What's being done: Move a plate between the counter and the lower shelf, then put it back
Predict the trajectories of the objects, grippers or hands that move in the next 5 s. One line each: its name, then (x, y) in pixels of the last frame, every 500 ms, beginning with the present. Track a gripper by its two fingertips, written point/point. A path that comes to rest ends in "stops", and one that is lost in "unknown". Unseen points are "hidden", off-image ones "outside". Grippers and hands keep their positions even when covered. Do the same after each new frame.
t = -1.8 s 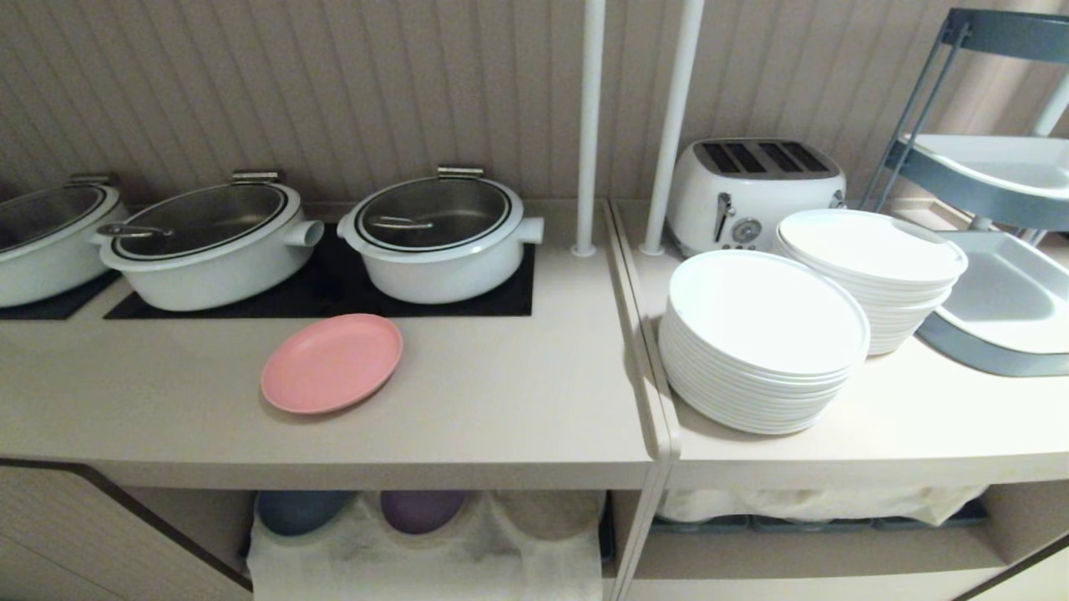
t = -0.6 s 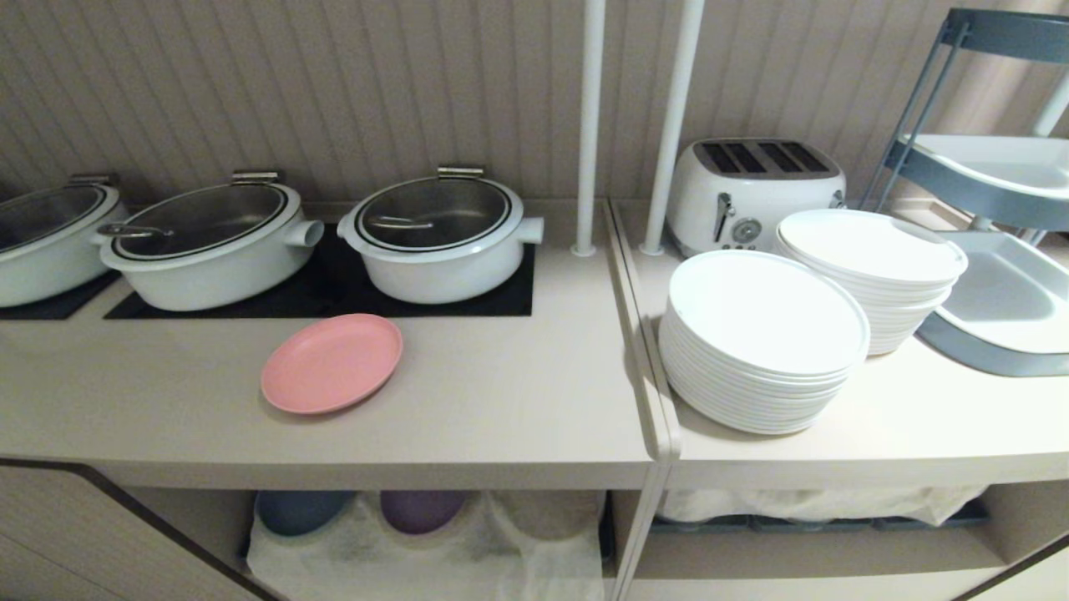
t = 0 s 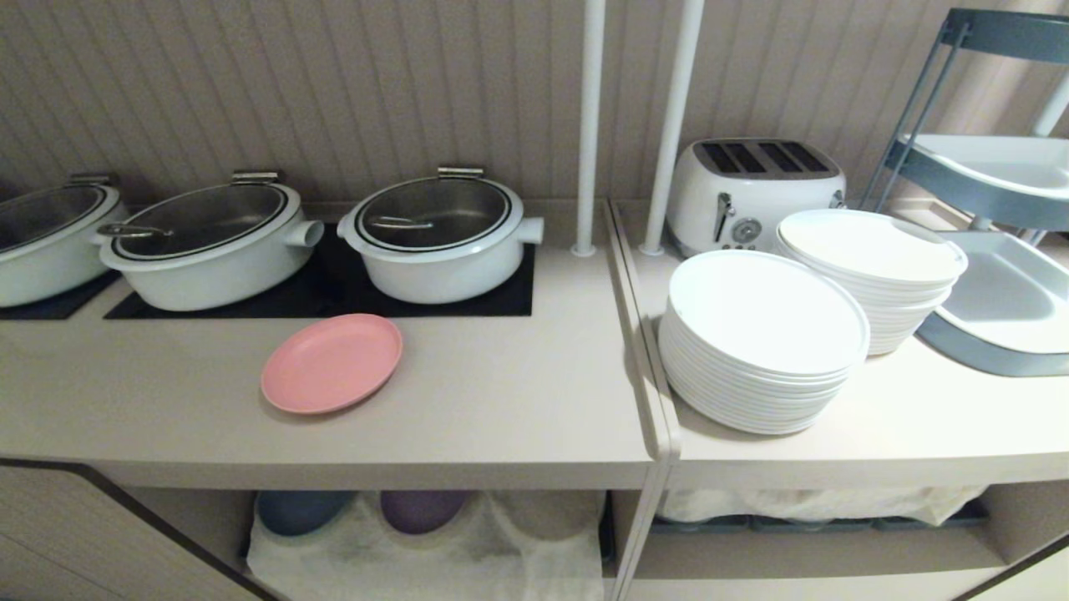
pink plate: (332, 362) (332, 362) (332, 362) (375, 364) (418, 366) (452, 367) stops
robot's left gripper: outside outside outside outside outside outside outside outside outside (57, 596)/(60, 596) (154, 443)/(157, 443)

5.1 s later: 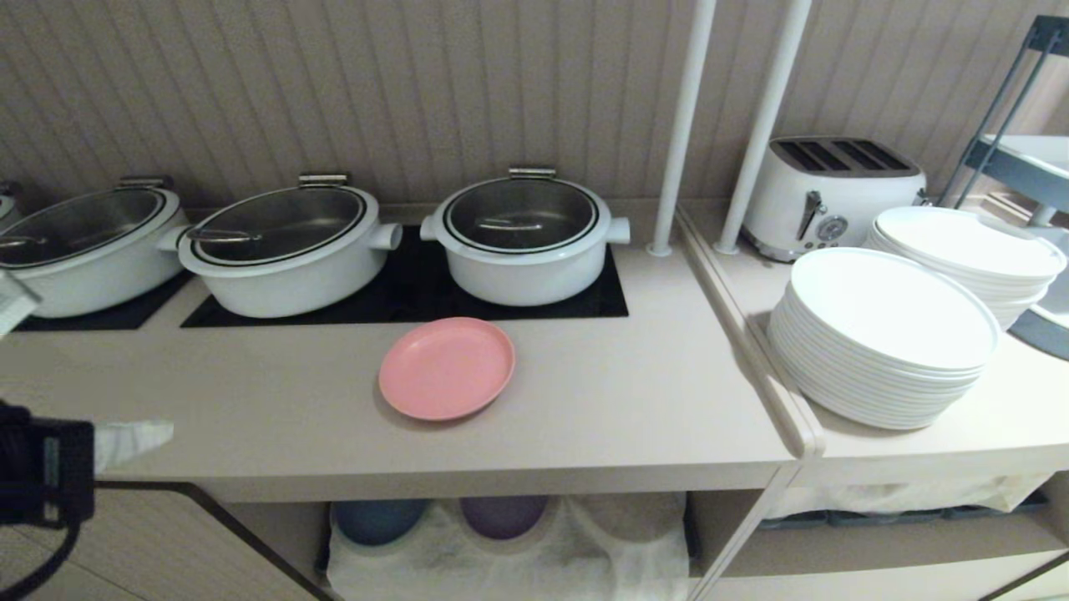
robot's left gripper: (166, 429)/(169, 429) (254, 358)/(257, 357) (323, 356)/(325, 355) (347, 360)/(349, 360) (346, 369)/(378, 366) (334, 369)/(392, 365) (340, 365)/(404, 364) (336, 377)/(402, 377) (341, 380)/(408, 381) (354, 384)/(419, 385) (369, 376)/(433, 377)

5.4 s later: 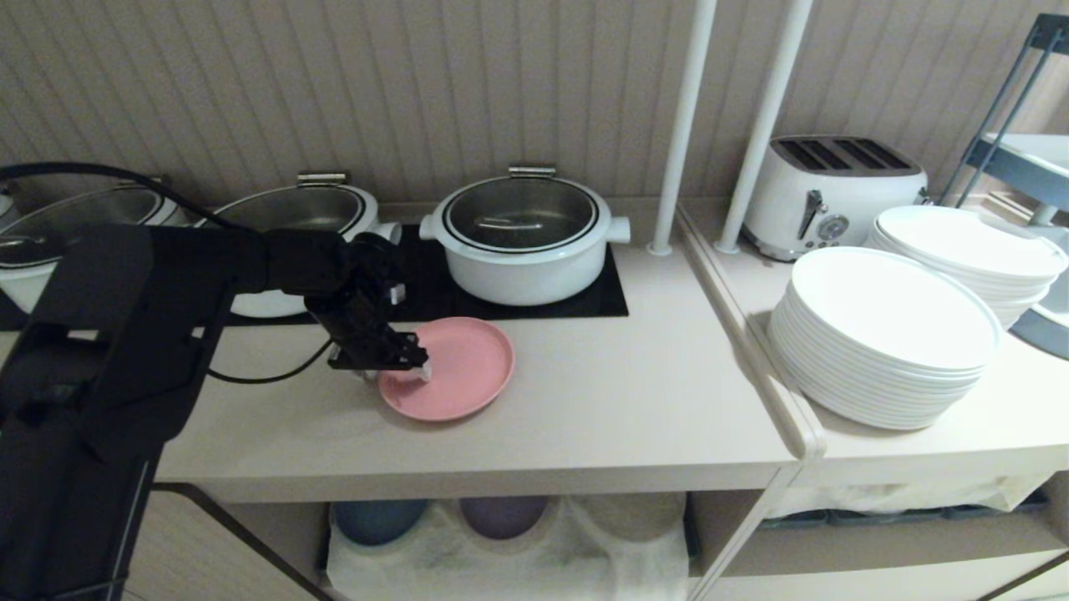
pink plate: (446, 369) (446, 369) (453, 371) (452, 374) (449, 374) (447, 385) (434, 400) (419, 415) (405, 430) (385, 468) (366, 509)
robot's left gripper: (363, 378)/(427, 379) (368, 376)/(421, 377) (389, 372)/(394, 372) (387, 371)/(392, 371) (382, 371)/(386, 371) (375, 378)/(379, 378) (367, 390)/(371, 389) (353, 402)/(358, 401) (316, 433)/(320, 431) (265, 497)/(270, 495) (233, 558)/(239, 555)

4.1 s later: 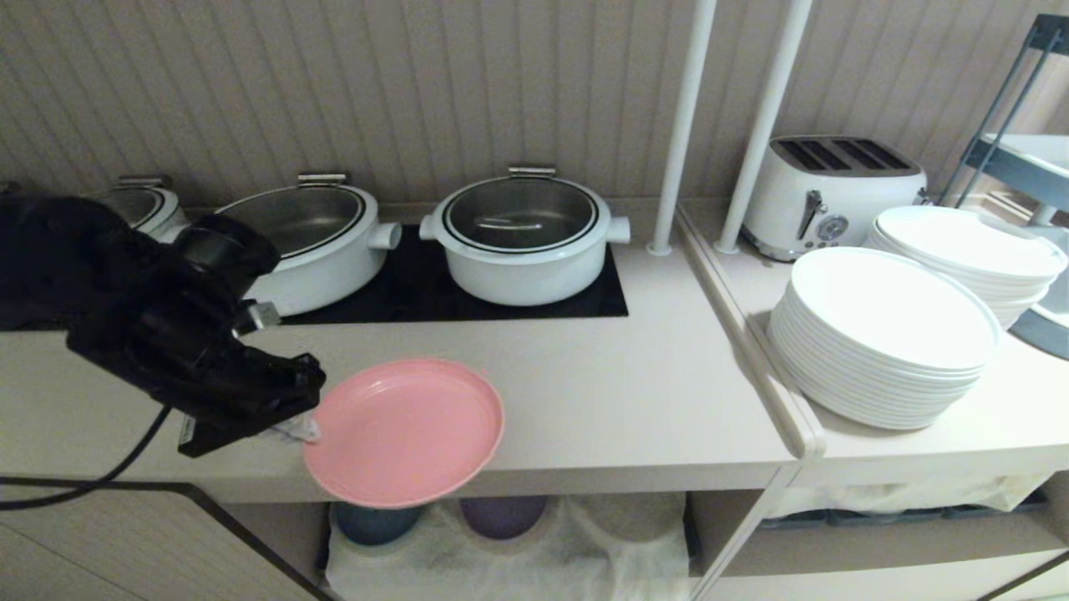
pink plate: (403, 432) (383, 474) (363, 515) (347, 549) (344, 556) (341, 563) (341, 568) stops
robot's left gripper: (309, 440)/(314, 438) (258, 505)/(264, 503) (233, 562)/(238, 559) (223, 586)/(228, 583) (219, 598)/(225, 595) outside/(223, 599) outside stops

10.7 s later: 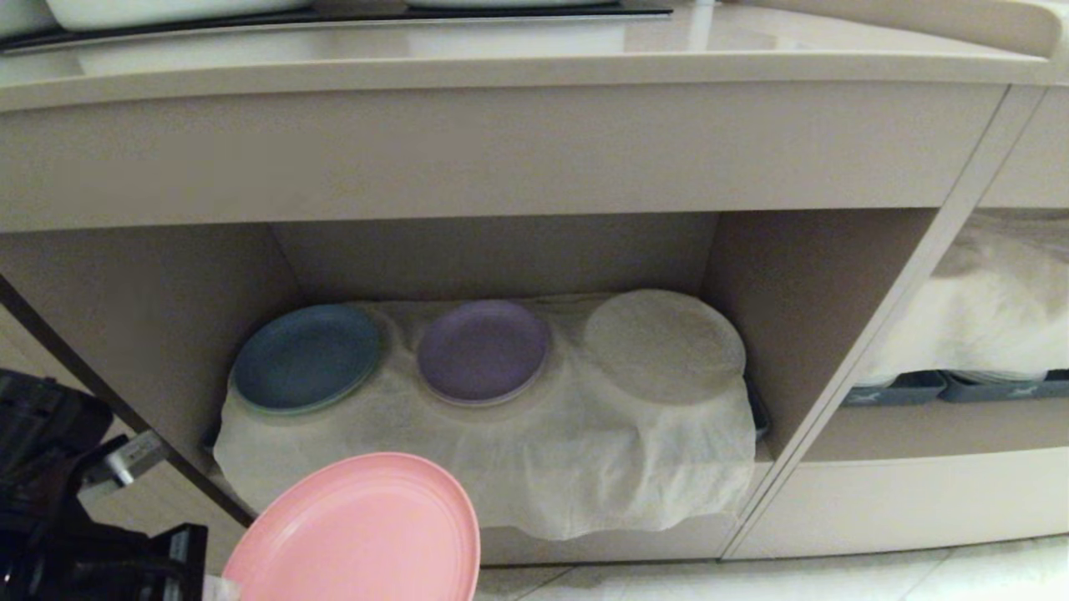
pink plate: (349, 558) (352, 556) (355, 555) (358, 561) (358, 563) (356, 564) (355, 566) (355, 568) (355, 568) (361, 556) (368, 544)
robot's left gripper: (229, 598)/(234, 596) (233, 594)/(239, 591) (240, 594)/(246, 591) outside/(248, 599) outside/(247, 599) outside outside outside outside outside (250, 587)/(255, 584)

